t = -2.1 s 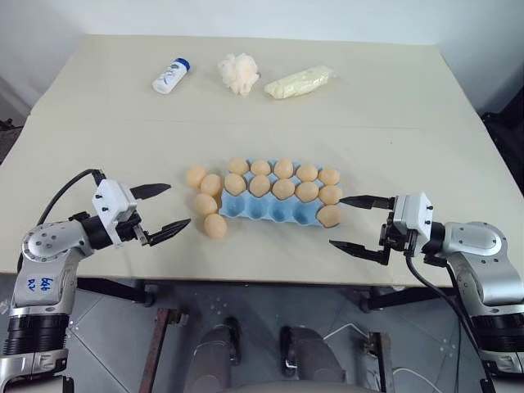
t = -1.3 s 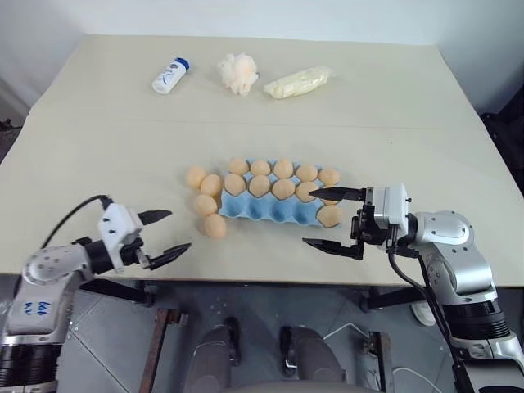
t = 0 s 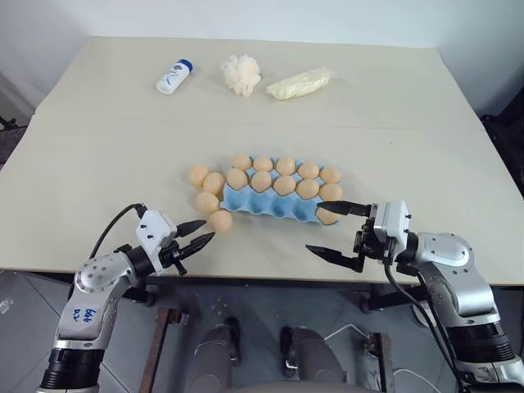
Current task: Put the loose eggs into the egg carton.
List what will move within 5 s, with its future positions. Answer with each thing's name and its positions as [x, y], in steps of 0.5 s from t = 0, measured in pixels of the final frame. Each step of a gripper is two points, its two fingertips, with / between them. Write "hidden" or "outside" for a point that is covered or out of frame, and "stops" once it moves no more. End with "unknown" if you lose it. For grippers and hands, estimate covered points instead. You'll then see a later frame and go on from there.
brown egg: [220, 221] [219, 225] [219, 227] [234, 223] [276, 215] [308, 209] [303, 210] stops
brown egg: [206, 203] [206, 203] [206, 203] [206, 203] hidden hidden [206, 203] [206, 203] [205, 204] [214, 206] [265, 201]
left gripper: [206, 221]/[215, 233] [211, 219]/[222, 232] [215, 218]/[230, 232] [232, 210]/[247, 230] [273, 196]/[284, 227] [282, 186]/[292, 223] [185, 191]/[207, 218] [187, 192]/[210, 217] [206, 190]/[225, 212] [216, 193]/[231, 212] [269, 188]/[281, 212]
right gripper: [316, 205]/[305, 245] [317, 206]/[306, 247] [317, 207]/[307, 249] [330, 207]/[317, 247] [349, 201]/[331, 239] [359, 196]/[339, 233] [337, 193]/[321, 232] [324, 191]/[311, 231] [318, 196]/[305, 236] [320, 198]/[305, 238] [338, 196]/[319, 234]

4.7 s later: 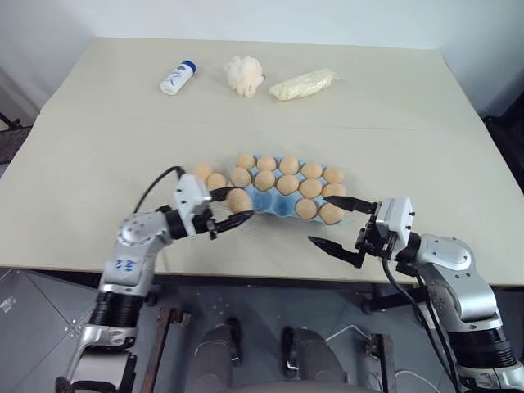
brown egg: [239, 201] [282, 201] [282, 202] stops
brown egg: [203, 174] [199, 175] [199, 175] [199, 175] [199, 175] [199, 175] [197, 175] [194, 162] [214, 166] [243, 191] [255, 201]
left gripper: [241, 188]/[255, 211] [287, 188]/[298, 212] [246, 186]/[262, 210] [205, 185]/[227, 208] [179, 178]/[204, 202] [185, 157]/[211, 174] [189, 152]/[216, 165] [196, 145]/[215, 156] [217, 145]/[230, 163] [232, 158]/[245, 186] [212, 164]/[228, 197]
right gripper: [323, 197]/[308, 237] [348, 195]/[327, 232] [338, 193]/[319, 231] [328, 191]/[311, 230] [319, 189]/[305, 229] [323, 191]/[307, 230] [325, 192]/[308, 230] [325, 192]/[308, 230] [327, 190]/[309, 228] stops

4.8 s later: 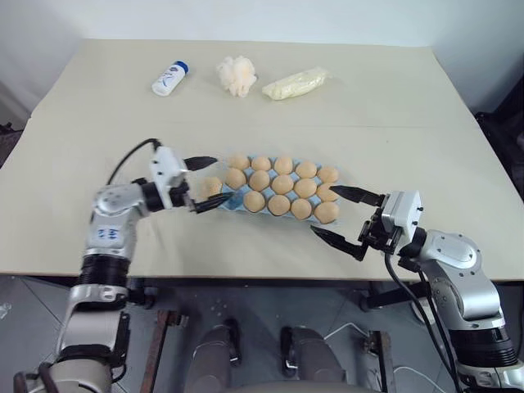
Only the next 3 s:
brown egg: [303, 210] [303, 210] [303, 210] [312, 206] stops
brown egg: [280, 205] [280, 205] [280, 205] [290, 202] stops
brown egg: [255, 201] [255, 201] [255, 201] [265, 199] stops
brown egg: [212, 188] [214, 188] [216, 188] [214, 188] [197, 181] [222, 185] [242, 196]
blue egg carton: [282, 189] [282, 189] [282, 189] [291, 186] stops
left gripper: [219, 160]/[234, 193] [203, 171]/[220, 201] [187, 183]/[206, 210] [219, 170]/[232, 196] [207, 168]/[217, 183] [220, 164]/[230, 187] [214, 172]/[226, 203]

